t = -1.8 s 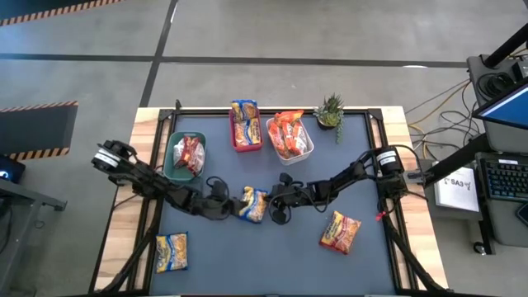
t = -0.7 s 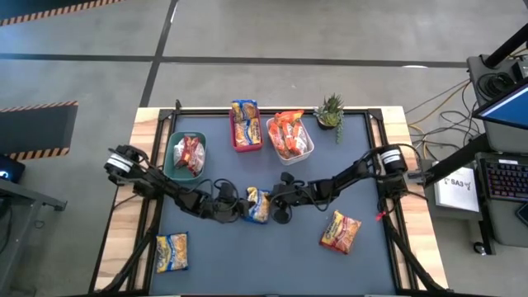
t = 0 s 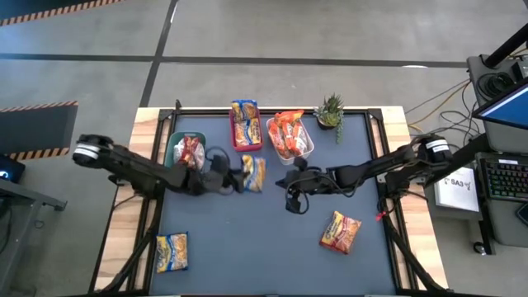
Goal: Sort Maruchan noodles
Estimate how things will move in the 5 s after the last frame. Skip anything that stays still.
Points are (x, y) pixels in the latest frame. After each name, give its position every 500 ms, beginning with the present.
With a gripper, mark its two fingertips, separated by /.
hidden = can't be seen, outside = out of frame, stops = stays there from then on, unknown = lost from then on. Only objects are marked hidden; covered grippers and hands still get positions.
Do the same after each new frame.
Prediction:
blue and yellow noodle packet: (252, 174) (243, 134) (242, 124) (242, 123) (241, 124) (240, 125) (239, 125) hidden hidden hidden (248, 129)
robot's left gripper: (246, 171)/(249, 173) (235, 133)/(239, 133) (240, 120)/(244, 121) (241, 122)/(247, 123) (233, 117)/(241, 120) (229, 134)/(234, 140) (209, 144)/(215, 150) (195, 137)/(202, 143) (193, 137)/(200, 143) (206, 158)/(211, 164) (215, 201)/(218, 206)
robot's right gripper: (275, 184)/(275, 184) (277, 181)/(277, 181) (277, 181)/(277, 181) (277, 181)/(277, 181) (277, 181)/(277, 181) (266, 165)/(266, 165) (236, 134)/(236, 134) (223, 126)/(223, 126) (240, 129)/(240, 129) (247, 151)/(247, 151) (266, 178)/(266, 178)

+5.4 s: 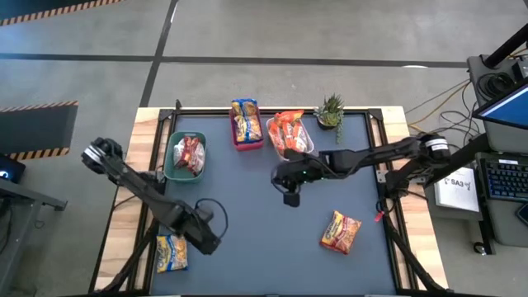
blue and yellow noodle packet: (172, 252) (172, 252) (172, 252) (184, 249) (196, 247) (209, 238) (224, 225) (239, 211) stops
robot's left gripper: (200, 236)/(205, 240) (178, 247)/(187, 252) (182, 248)/(189, 252) (193, 248)/(194, 248) (234, 216)/(234, 216) (222, 220)/(222, 220) (208, 244)/(208, 244) (230, 219)/(230, 219) (242, 217)/(242, 217) (234, 208)/(234, 208) (226, 206)/(230, 213)
robot's right gripper: (271, 182)/(271, 182) (274, 185)/(274, 185) (271, 183)/(271, 183) (271, 183)/(271, 183) (276, 185)/(276, 185) (281, 187)/(281, 187) (283, 187)/(283, 187) (282, 187)/(282, 187) (280, 182)/(280, 182) (265, 185)/(265, 185) (257, 198)/(256, 193)

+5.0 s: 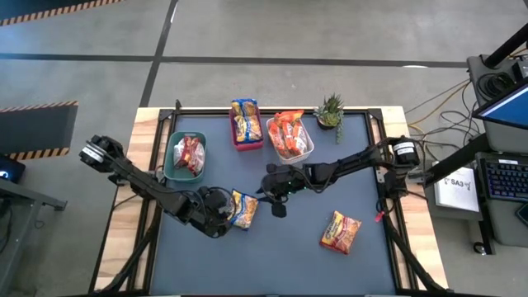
blue and yellow noodle packet: (242, 210) (242, 210) (243, 210) (243, 210) (243, 210) (243, 210) (244, 210) (248, 198) (242, 155) (243, 126) (245, 120)
robot's left gripper: (226, 206)/(231, 213) (225, 207)/(233, 216) (224, 209)/(233, 215) (226, 205)/(236, 208) (234, 207)/(243, 210) (238, 209)/(241, 210) (239, 208)/(241, 209) (242, 197)/(243, 198) (238, 154)/(240, 155) (237, 123)/(238, 124) (241, 120)/(242, 120)
robot's right gripper: (256, 199)/(256, 193) (255, 201)/(254, 198) (256, 203)/(256, 202) (255, 202)/(255, 202) (255, 203)/(255, 202) (255, 201)/(255, 201) (258, 196)/(258, 191) (267, 180)/(266, 173) (276, 162)/(276, 155) (280, 161)/(280, 155) (280, 161)/(280, 155)

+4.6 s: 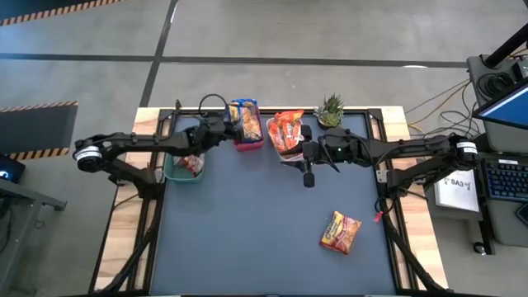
red and yellow noodle packet: (341, 232) (341, 232) (341, 232) (341, 232) (341, 232) (341, 232) (341, 232) (341, 232) (341, 232) (341, 232) (329, 230)
robot's left gripper: (236, 122)/(237, 122) (242, 120)/(243, 120) (241, 119)/(243, 119) (241, 121)/(246, 121) (234, 122)/(243, 124) (234, 121)/(242, 123) (234, 121)/(241, 122) (248, 119)/(252, 122) (257, 139)/(259, 142) (255, 147)/(257, 150) (255, 158)/(256, 161)
robot's right gripper: (280, 161)/(280, 155) (280, 161)/(280, 155) (280, 160)/(280, 155) (280, 161)/(280, 155) (281, 158)/(281, 152) (281, 158)/(281, 152) (281, 159)/(281, 153) (281, 158)/(282, 153) (299, 179)/(300, 178) (340, 211)/(340, 211) (352, 227)/(352, 227)

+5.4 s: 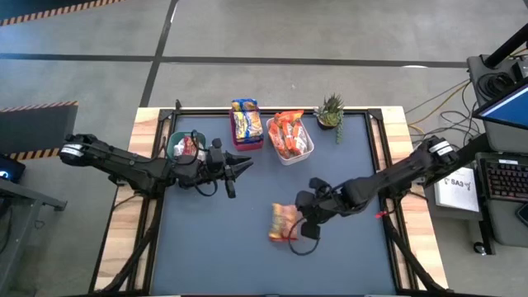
red and yellow noodle packet: (284, 222) (266, 217) (268, 217) (269, 217) (269, 218) (268, 218) (266, 217) (258, 210) (253, 205) stops
robot's left gripper: (251, 159)/(252, 162) (253, 185)/(253, 188) (251, 201)/(251, 205) (253, 214)/(253, 216) (256, 215)/(255, 217) (255, 215)/(255, 217) (253, 214)/(252, 216) (250, 202)/(250, 204) (236, 196)/(237, 198) (235, 196)/(236, 198) (243, 201)/(243, 203)
robot's right gripper: (300, 211)/(300, 211) (300, 199)/(300, 199) (284, 212)/(289, 206) (271, 216)/(279, 206) (268, 216)/(274, 207) (270, 212)/(273, 207) (271, 209)/(271, 208) (268, 208)/(268, 208) (259, 199)/(259, 199) (264, 191)/(264, 191) (275, 195)/(275, 195)

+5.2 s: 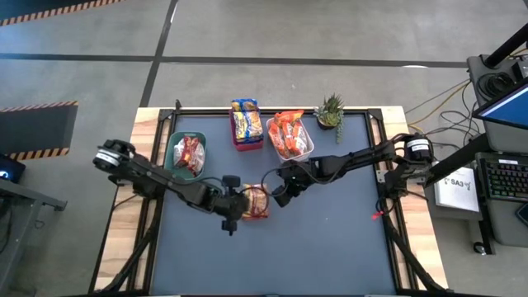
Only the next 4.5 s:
red and yellow noodle packet: (254, 201) (254, 200) (255, 200) (255, 200) (255, 200) (254, 199) (253, 199) (252, 198) (234, 181) (217, 165)
robot's left gripper: (244, 202)/(244, 204) (246, 201)/(246, 203) (247, 202)/(247, 204) (247, 202)/(247, 204) (248, 202)/(247, 204) (243, 199)/(243, 201) (242, 197)/(242, 199) (230, 185)/(231, 187) (212, 157)/(213, 159) (196, 143)/(198, 145)
robot's right gripper: (275, 198)/(276, 197) (265, 201)/(272, 196) (261, 196)/(269, 191) (256, 199)/(261, 195) (256, 197)/(259, 195) (256, 197)/(258, 195) (256, 196)/(258, 194) (253, 195)/(255, 192) (244, 185)/(245, 181) (225, 165)/(227, 159)

